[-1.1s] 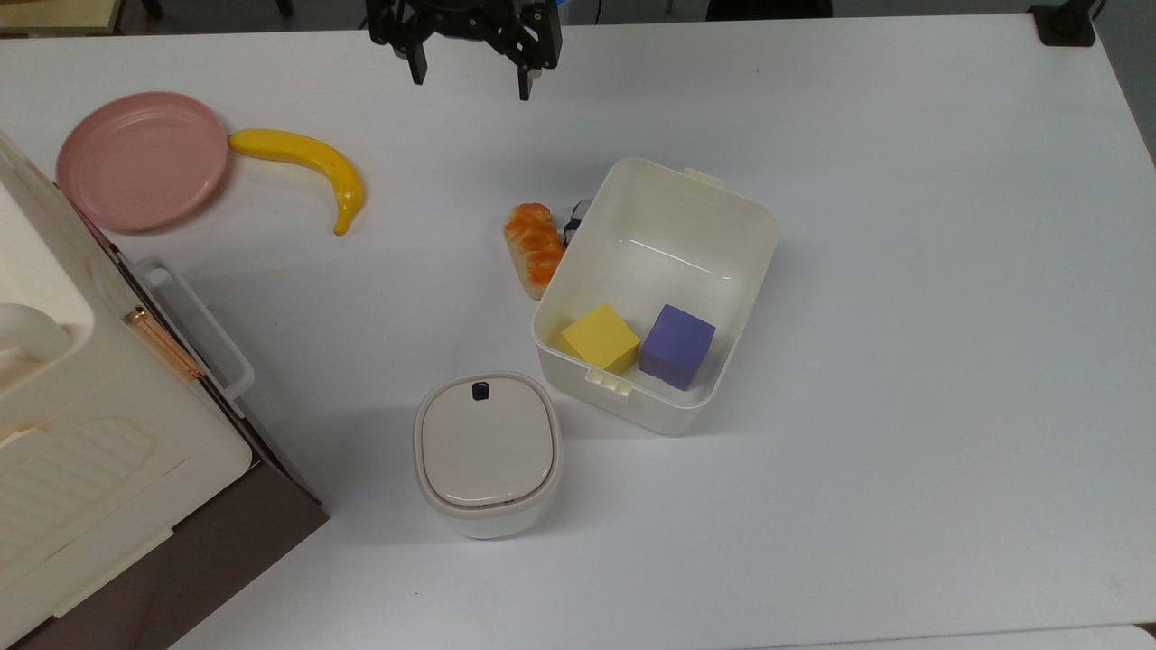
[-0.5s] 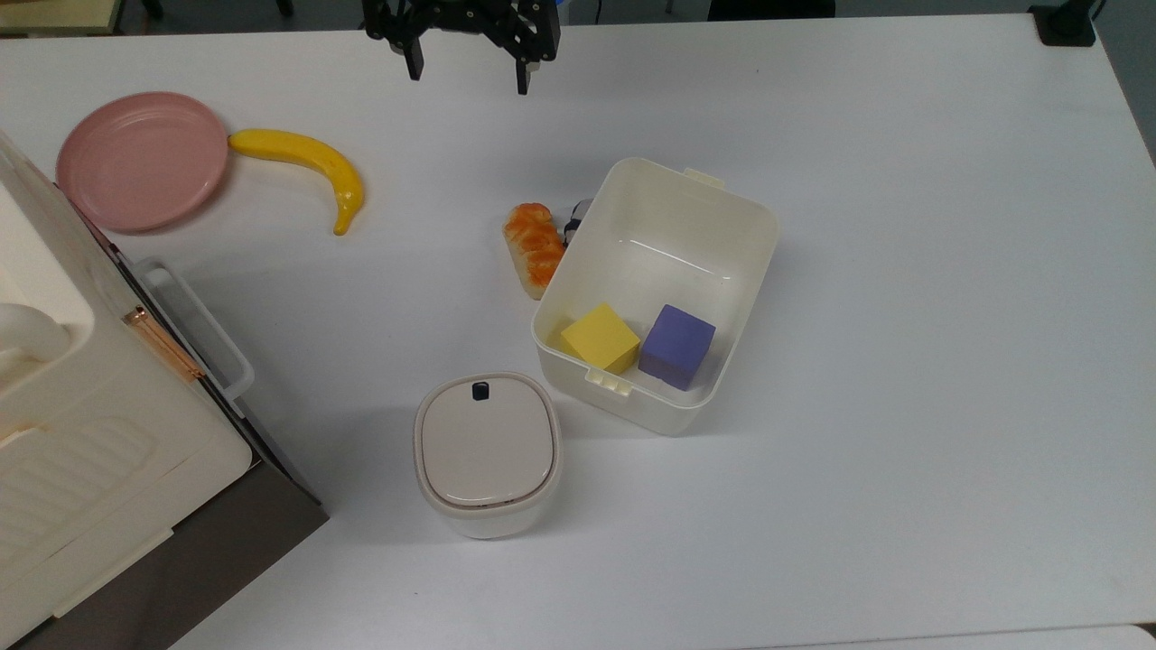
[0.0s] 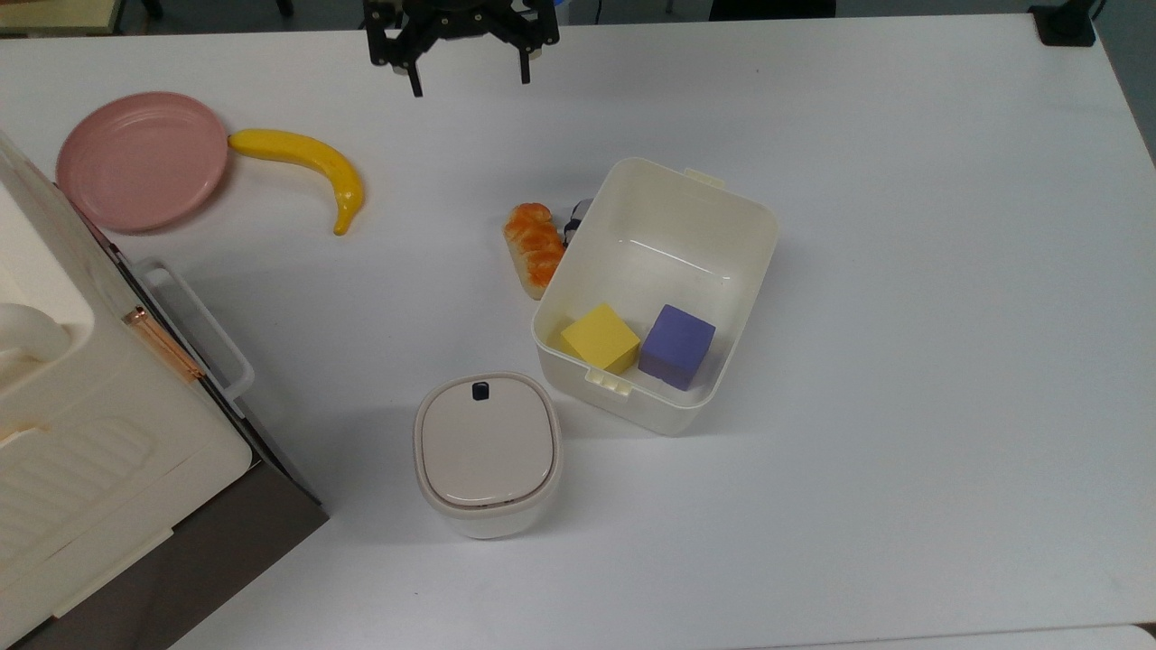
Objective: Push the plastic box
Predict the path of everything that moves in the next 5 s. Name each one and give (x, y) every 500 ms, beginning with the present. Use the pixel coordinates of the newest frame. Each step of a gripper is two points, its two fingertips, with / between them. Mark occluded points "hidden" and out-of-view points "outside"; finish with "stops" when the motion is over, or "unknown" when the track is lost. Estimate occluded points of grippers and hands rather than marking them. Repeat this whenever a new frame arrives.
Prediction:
translucent white plastic box: (656, 294) (656, 294) (656, 294) (656, 294) (656, 294) (657, 295) (677, 308) (711, 322) (743, 334) (757, 339) (759, 339)
yellow cube: (600, 341) (600, 341) (600, 341) (600, 341) (600, 341) (601, 341) (619, 350) (652, 366) (682, 379) (694, 383) (695, 383)
dark blue cube: (676, 347) (676, 347) (676, 347) (676, 347) (676, 347) (677, 348) (695, 359) (728, 373) (759, 383) (772, 388) (773, 388)
gripper: (423, 88)/(519, 78) (434, 128)/(510, 83) (444, 183)/(505, 130) (471, 222)/(523, 166) (496, 241)/(543, 183) (526, 270)/(569, 212) (561, 296)/(600, 238) (593, 318)/(627, 260) (630, 328)/(659, 268) (636, 335)/(669, 277) (484, 222)/(555, 177)

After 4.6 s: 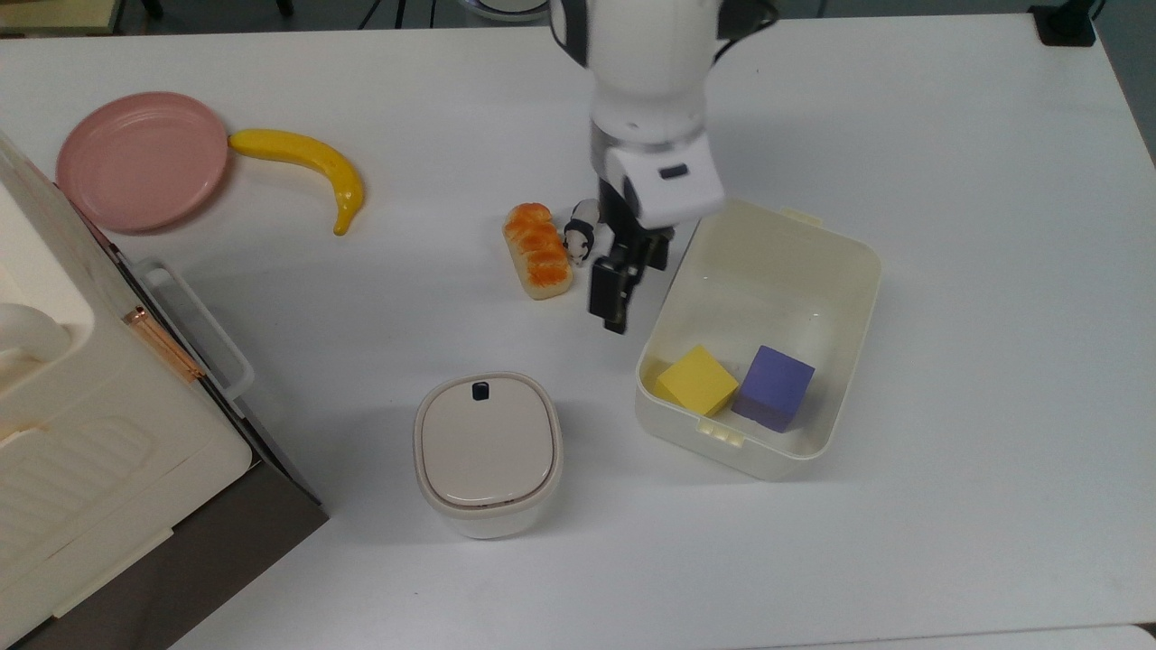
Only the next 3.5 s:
gripper: (620, 328)/(658, 271) (428, 166)/(510, 127) (332, 65)/(431, 45) (353, 60)/(452, 59) (383, 65)/(481, 63) (400, 72)/(497, 68) (407, 70)/(505, 65) (412, 63)/(512, 57)

